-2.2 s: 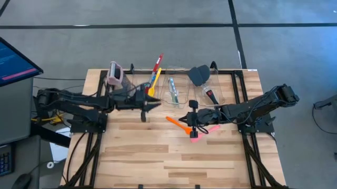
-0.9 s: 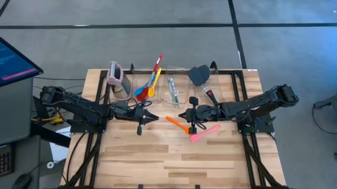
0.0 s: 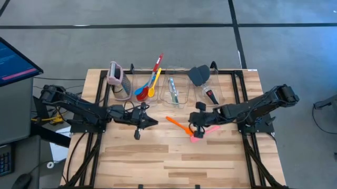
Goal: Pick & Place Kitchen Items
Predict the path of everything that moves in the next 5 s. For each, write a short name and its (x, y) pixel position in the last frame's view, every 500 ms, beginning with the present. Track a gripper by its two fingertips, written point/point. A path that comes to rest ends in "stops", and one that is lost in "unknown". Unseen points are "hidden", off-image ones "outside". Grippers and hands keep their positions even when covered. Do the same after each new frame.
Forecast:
robot's left gripper: (158, 122)/(158, 123) (159, 125)/(159, 125) (158, 126)/(157, 126) (162, 132)/(162, 132) (179, 133)/(179, 134) (179, 130)/(179, 130) (179, 130)/(179, 131) (179, 132)/(179, 132) (185, 132)/(185, 132) (185, 136)/(185, 136) (190, 139)/(190, 139)
robot's right gripper: (188, 121)/(188, 121) (199, 136)/(199, 136) (208, 133)/(208, 133) (199, 139)/(199, 139) (197, 138)/(197, 138) (198, 142)/(198, 142) (198, 141)/(198, 141) stops

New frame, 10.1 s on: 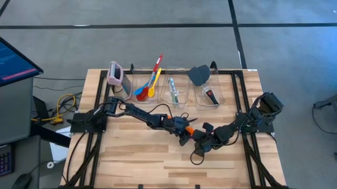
robot's right gripper: (196, 138)/(196, 138) (196, 138)/(196, 138) (196, 138)/(196, 138) (196, 139)/(196, 139) (196, 139)/(196, 139) (195, 139)/(195, 139) (195, 139)/(195, 139) (195, 140)/(195, 140) (195, 146)/(195, 146) (206, 142)/(206, 138) (209, 142)/(209, 134)

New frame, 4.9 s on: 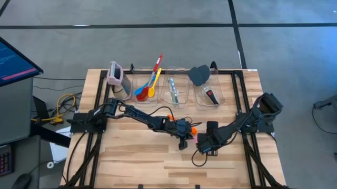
pink spatula: (205, 138) (205, 138) (205, 138) (205, 136) (205, 129) (202, 118) (205, 94) (205, 80) (207, 80) (209, 85) (210, 88)
robot's left gripper: (193, 139)/(193, 139) (193, 139)/(193, 139) (193, 139)/(193, 139) (199, 133)/(199, 133) (180, 134)/(180, 134) (163, 127)/(163, 127) (161, 126)/(161, 126) stops
robot's right gripper: (208, 142)/(209, 135) (208, 141)/(208, 139) (208, 140)/(208, 139) (208, 139)/(208, 139) (202, 133)/(202, 133) (198, 121)/(198, 121) (202, 93)/(202, 93) (205, 82)/(205, 82) (208, 85)/(208, 85) (206, 88)/(211, 84) (197, 98)/(201, 93)

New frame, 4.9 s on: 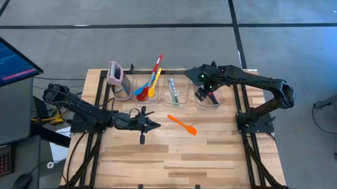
orange spatula: (183, 125) (183, 125) (183, 125) (183, 125) (183, 125) (183, 125) (182, 128) (181, 134) stops
robot's left gripper: (161, 126)/(161, 126) (161, 126)/(161, 126) (161, 126)/(161, 126) (164, 130)/(164, 130) (165, 130)/(165, 130) (165, 130)/(165, 130) (165, 129)/(165, 129) (165, 129)/(165, 129) (165, 131)/(165, 131) (166, 132)/(166, 132) (177, 137)/(177, 137)
robot's right gripper: (199, 93)/(204, 88) (197, 119)/(198, 116) (199, 129)/(199, 128) (193, 129)/(193, 129) (183, 125)/(183, 125) (178, 119)/(178, 119) (176, 122)/(176, 122) (173, 131)/(173, 131) (174, 127)/(174, 127) (187, 131)/(187, 131) (193, 139)/(193, 139)

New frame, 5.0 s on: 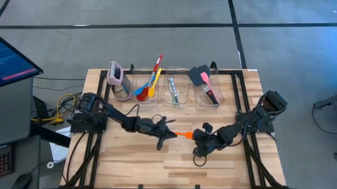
robot's left gripper: (177, 137)/(177, 137) (171, 141)/(171, 141) (168, 135)/(168, 135) (168, 133)/(168, 133) (169, 128)/(169, 128) (169, 124)/(169, 124) (169, 124)/(169, 124) (171, 120)/(171, 120) (171, 135)/(171, 135) (174, 142)/(174, 142) (177, 149)/(177, 149)
robot's right gripper: (193, 139)/(193, 139) (196, 130)/(196, 130) (193, 128)/(193, 128) (190, 131)/(190, 131) (187, 139)/(187, 139) (182, 143)/(182, 143) (183, 140)/(183, 140) (179, 145)/(179, 145) (183, 140)/(183, 140) (185, 137)/(185, 137) (186, 135)/(186, 135)

